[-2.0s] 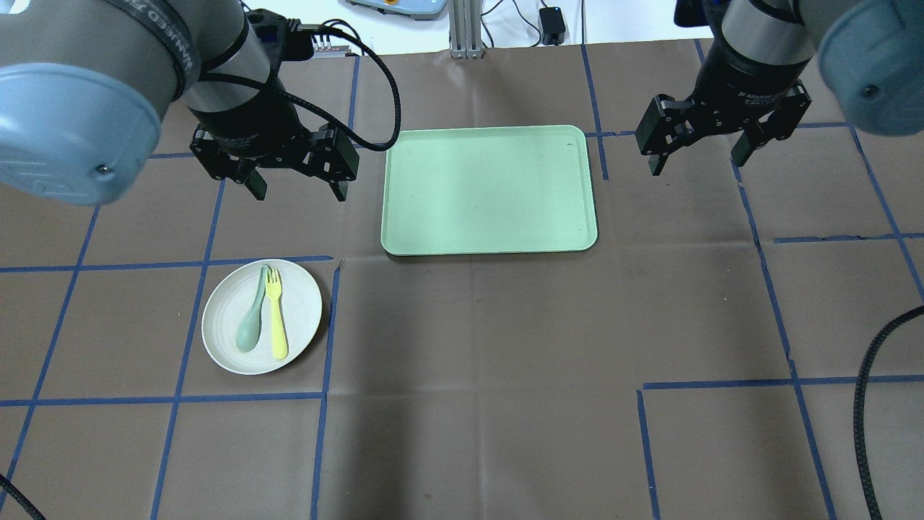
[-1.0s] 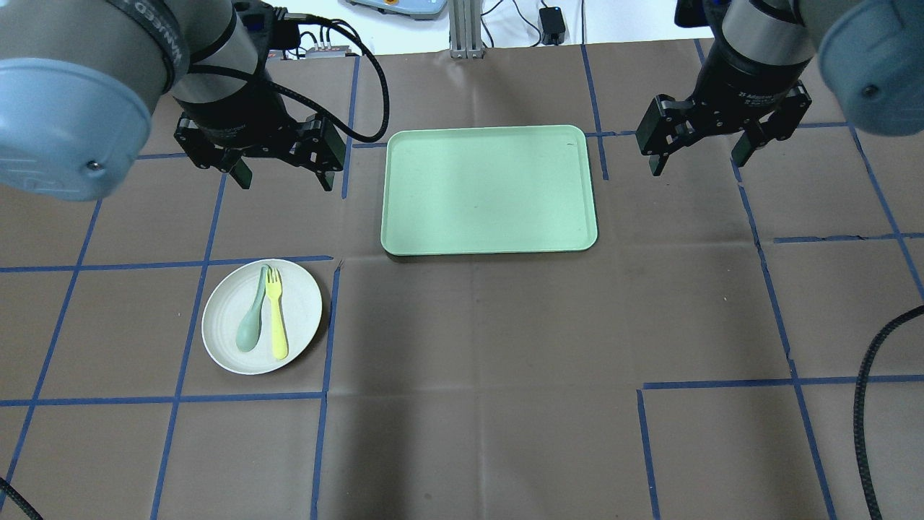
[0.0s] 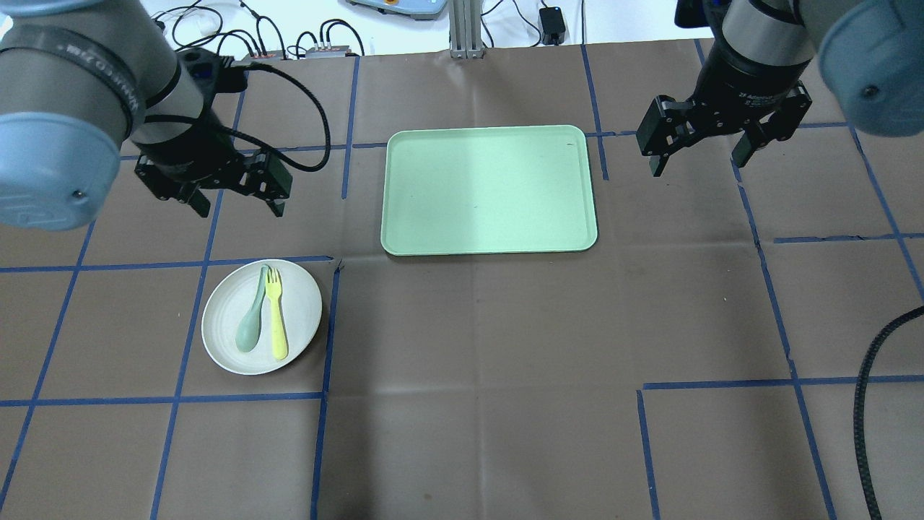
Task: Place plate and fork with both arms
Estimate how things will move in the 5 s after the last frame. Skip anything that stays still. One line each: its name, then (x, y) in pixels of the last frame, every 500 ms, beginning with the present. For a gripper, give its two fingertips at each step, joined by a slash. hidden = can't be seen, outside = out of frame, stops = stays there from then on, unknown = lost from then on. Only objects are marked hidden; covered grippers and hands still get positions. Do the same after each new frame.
white round plate: (261, 316) (261, 316) (261, 316) (261, 316) (261, 316) (261, 316) (261, 316) (261, 316) (264, 310) (273, 292) (278, 267)
yellow plastic fork: (276, 313) (276, 313) (276, 313) (276, 313) (276, 313) (276, 313) (276, 313) (276, 313) (277, 307) (281, 288) (288, 263)
pale green spoon: (253, 312) (253, 312) (253, 312) (253, 312) (253, 312) (253, 312) (253, 312) (253, 312) (254, 307) (258, 292) (265, 267)
robot's left gripper: (214, 209)/(282, 208) (152, 263)/(212, 254) (159, 298)/(213, 287) (182, 297)/(230, 288) (187, 294)/(232, 293) (182, 311)/(226, 307) (190, 311)/(229, 306) (202, 310)/(225, 307) (211, 305)/(222, 304) (221, 295)/(223, 295) (223, 272)/(225, 271)

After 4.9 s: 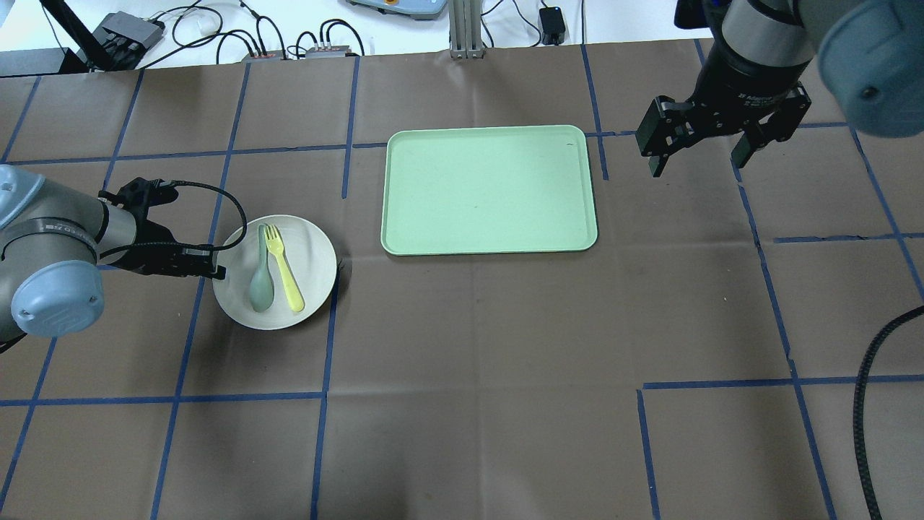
white round plate: (274, 272) (295, 243) (352, 198) (415, 179) (457, 174) (471, 180) (479, 183) stops
yellow plastic fork: (284, 267) (306, 241) (360, 198) (422, 179) (462, 175) (476, 181) (483, 185) stops
pale green spoon: (261, 272) (284, 243) (340, 198) (402, 179) (442, 174) (456, 178) (463, 182) stops
robot's left gripper: (222, 275)/(224, 275) (242, 245)/(244, 244) (295, 195)/(297, 195) (368, 170)/(370, 170) (412, 164)/(414, 164) (425, 171)/(426, 171) (426, 175)/(427, 174) (430, 177)/(432, 177) (432, 179)/(434, 179) (433, 173)/(434, 173) (431, 169)/(439, 169)

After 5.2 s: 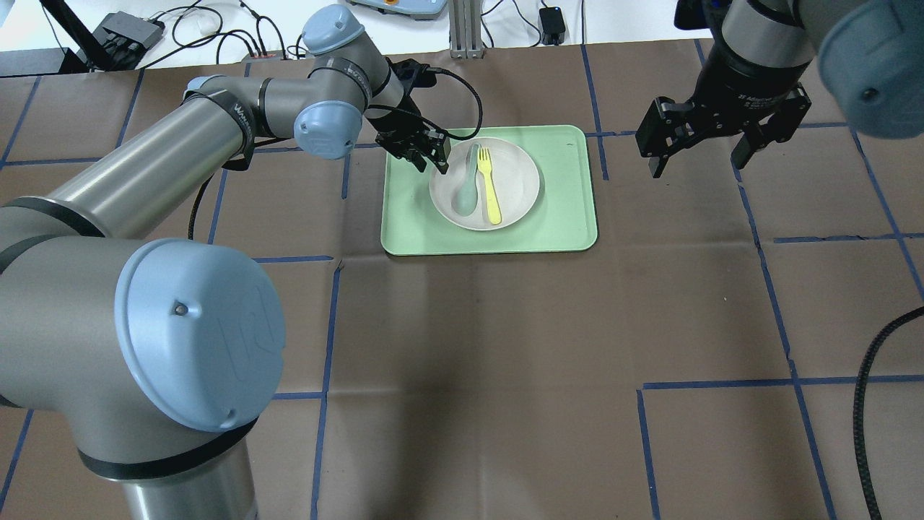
robot's left gripper: (426, 167)/(442, 168) (400, 154)/(445, 151) (379, 154)/(439, 157) (312, 187)/(385, 192) (225, 258)/(301, 258) (218, 260)/(293, 257) (218, 247)/(293, 244) (217, 230)/(291, 227) (217, 217)/(290, 216) (202, 217)/(275, 215) (194, 214)/(267, 211)
robot's right gripper: (657, 170)/(733, 163) (657, 170)/(733, 163) (657, 170)/(733, 163) (656, 167)/(732, 160) (646, 154)/(720, 149) (583, 136)/(651, 131) (494, 128)/(554, 124) (476, 155)/(530, 151) (475, 166)/(525, 164) (483, 176)/(517, 174) (490, 190)/(513, 189)

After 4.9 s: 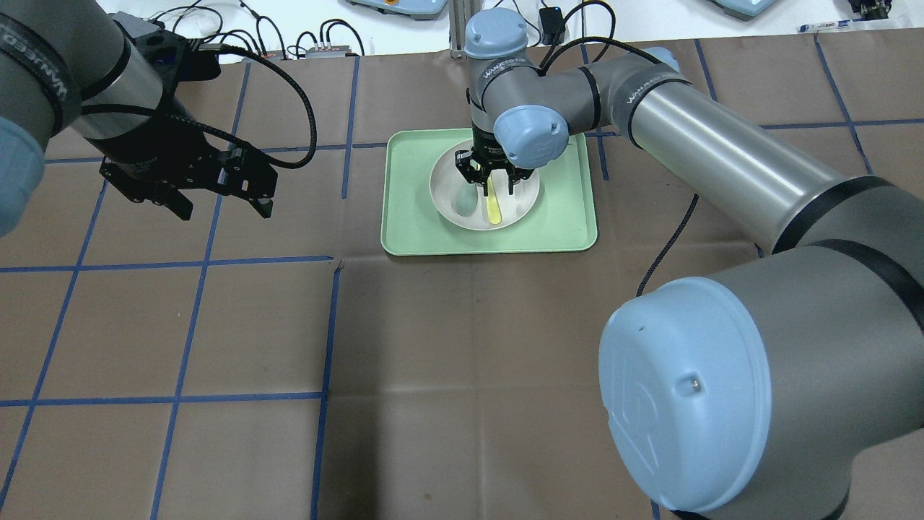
yellow plastic fork: (489, 185) (489, 185) (489, 185) (489, 185) (490, 185) (493, 184) (497, 180) (511, 168) (526, 157) (548, 166) (567, 174)
robot's right gripper: (489, 190)/(514, 188) (488, 190)/(514, 188) (487, 192)/(513, 190) (487, 195)/(512, 194) (485, 193)/(509, 191) (492, 192)/(503, 191) (492, 189)/(501, 189) (490, 175)/(500, 174) (526, 164)/(536, 164) (560, 169)/(571, 170) (565, 183)/(574, 184)

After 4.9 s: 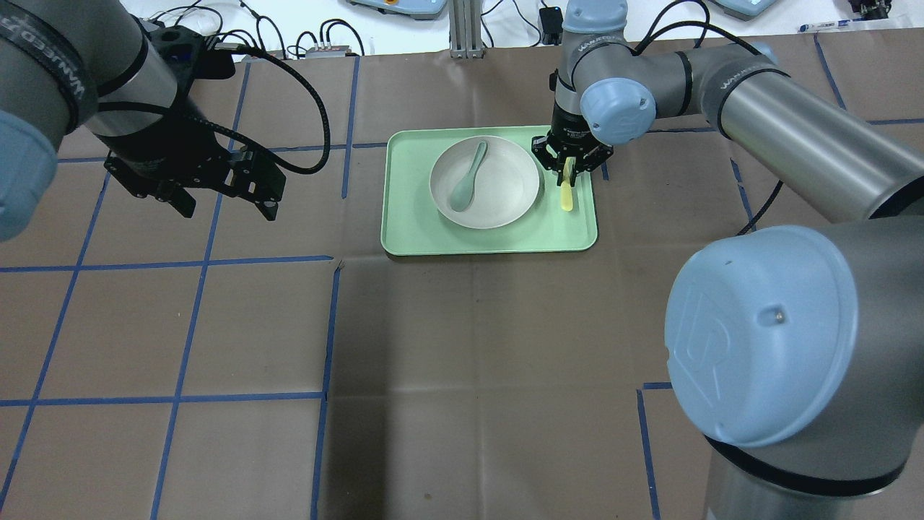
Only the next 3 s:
robot's right gripper: (564, 181)/(573, 181) (565, 187)/(576, 188) (558, 174)/(596, 175) (589, 155)/(647, 156) (642, 169)/(712, 171) (649, 166)/(725, 169) (644, 173)/(720, 174)

